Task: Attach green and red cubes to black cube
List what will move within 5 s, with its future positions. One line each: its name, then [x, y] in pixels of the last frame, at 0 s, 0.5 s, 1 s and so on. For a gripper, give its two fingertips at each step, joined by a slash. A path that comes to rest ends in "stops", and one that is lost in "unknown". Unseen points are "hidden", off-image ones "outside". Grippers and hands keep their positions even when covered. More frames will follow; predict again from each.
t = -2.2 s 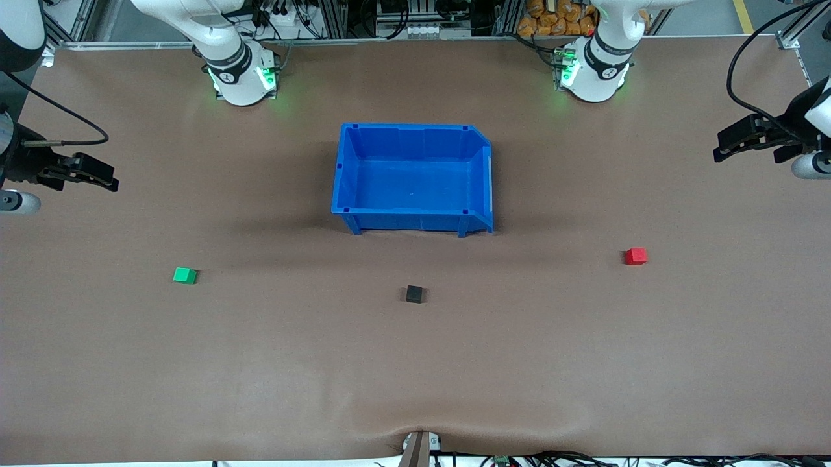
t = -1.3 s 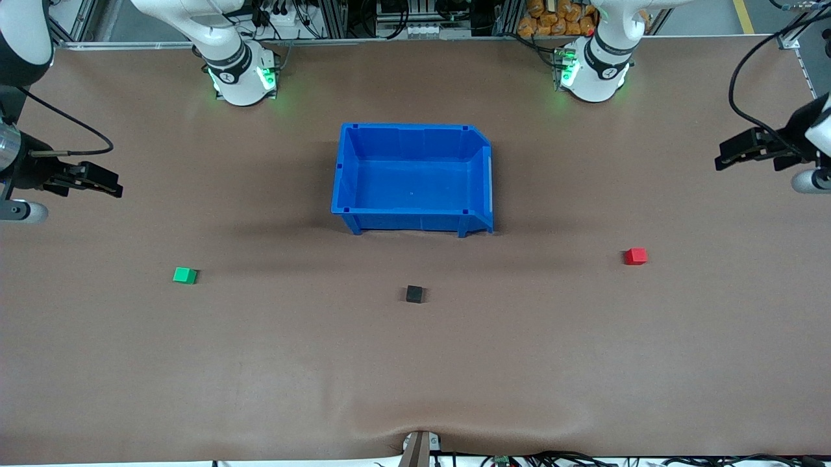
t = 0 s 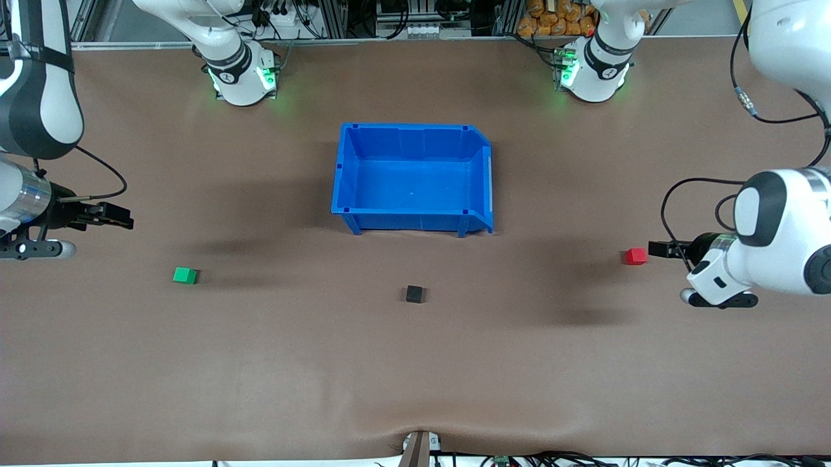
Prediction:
green cube: [184, 275] [184, 275] [184, 275] [184, 275] [184, 275] [184, 275] [184, 275] [184, 275] [184, 276] [182, 278] [174, 290]
red cube: [635, 257] [635, 257] [635, 257] [635, 257] [635, 257] [635, 257] [635, 257] [635, 257] [637, 266] [632, 276] [596, 279]
robot's left gripper: [650, 250]/[690, 250] [648, 269]/[683, 267] [642, 274]/[676, 272] [628, 275]/[660, 273] [622, 277]/[655, 277] [627, 271]/[653, 271] [626, 268]/[652, 269] [628, 265]/[645, 265] [631, 266]/[645, 266] [634, 287]/[647, 284] [621, 302]/[632, 296]
robot's right gripper: [87, 226]/[130, 225] [110, 245]/[150, 243] [134, 256]/[171, 255] [154, 271]/[187, 272] [165, 277]/[197, 278] [166, 277]/[198, 278] [171, 277]/[197, 278] [180, 277]/[193, 277] [179, 277]/[192, 277] [173, 279]/[187, 275] [155, 296]/[167, 285]

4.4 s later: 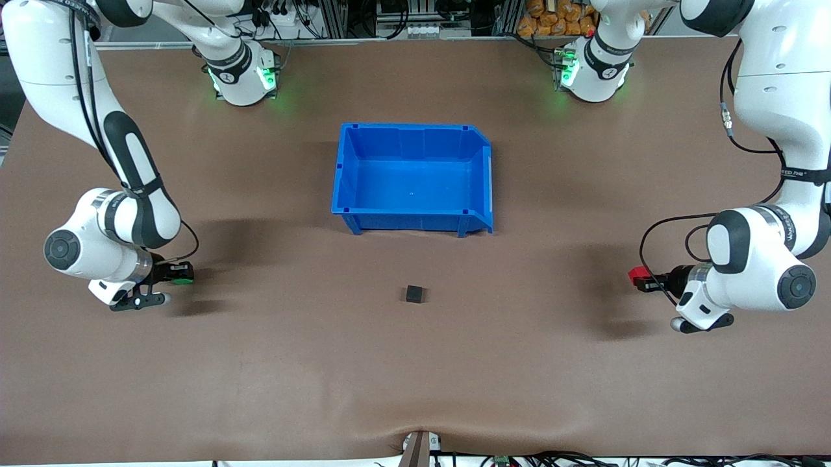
green cube: [183, 276] [175, 288] [168, 299] [211, 302] [257, 298] hidden hidden hidden hidden hidden [351, 279]
red cube: [639, 275] [603, 279] [567, 282] [545, 282] [521, 292] [491, 302] [462, 305] [442, 300] [436, 297] [432, 296] [428, 296]
robot's left gripper: [635, 285]/[649, 283] [626, 299]/[637, 294] [569, 296]/[580, 288] [542, 291]/[551, 279] [521, 301]/[526, 287] [497, 314]/[499, 300] [464, 312]/[465, 298] [444, 306]/[445, 292] [440, 304]/[441, 290] [435, 303]/[436, 288] [432, 304]/[433, 290]
robot's right gripper: [176, 278]/[189, 276] [159, 291]/[171, 282] [158, 307]/[167, 293] [207, 312]/[212, 296] [277, 309]/[281, 292] [315, 310]/[318, 294] [343, 312]/[346, 296] [358, 305]/[362, 290] [339, 301]/[343, 286] [341, 297]/[344, 282] [350, 290]/[353, 275]

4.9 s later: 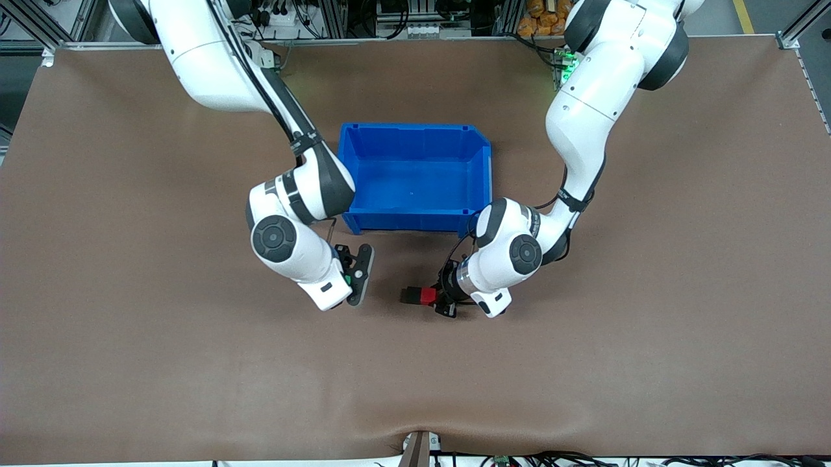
green cube: [351, 279] hidden hidden hidden hidden hidden hidden hidden hidden hidden [400, 296]
robot's left gripper: [431, 303]/[432, 289] [435, 315]/[437, 285] [458, 323]/[461, 287] [479, 330]/[483, 293] [522, 340]/[532, 303] [577, 334]/[598, 302] [614, 329]/[645, 306] [646, 314]/[686, 302] [669, 277]/[716, 267] [687, 200]/[742, 195] [696, 154]/[754, 151]
robot's right gripper: [346, 292]/[350, 277] [356, 292]/[360, 277] [374, 295]/[379, 281] [383, 297]/[387, 283] [390, 298]/[394, 284] [394, 303]/[398, 289] [397, 302]/[401, 289] [399, 306]/[404, 289] [398, 314]/[407, 282] [366, 312]/[382, 278] [257, 308]/[290, 274]

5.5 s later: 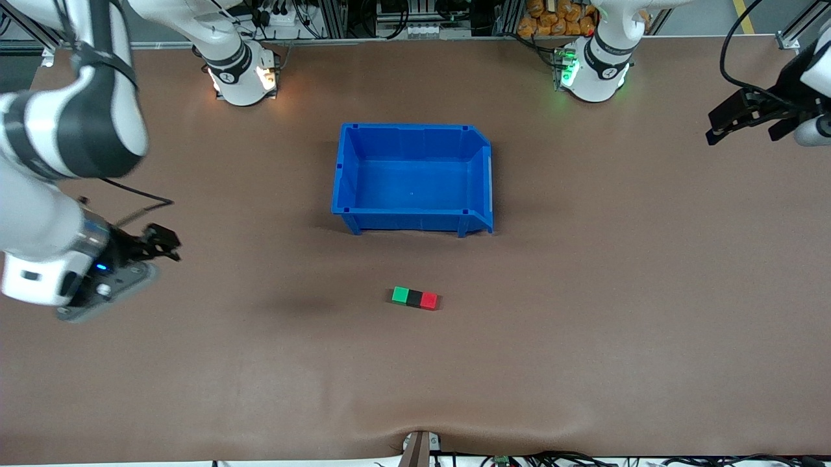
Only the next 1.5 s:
robot's right gripper: [127, 283]/[174, 257] [76, 224]/[128, 213] [25, 177]/[76, 176] [34, 162]/[83, 165]

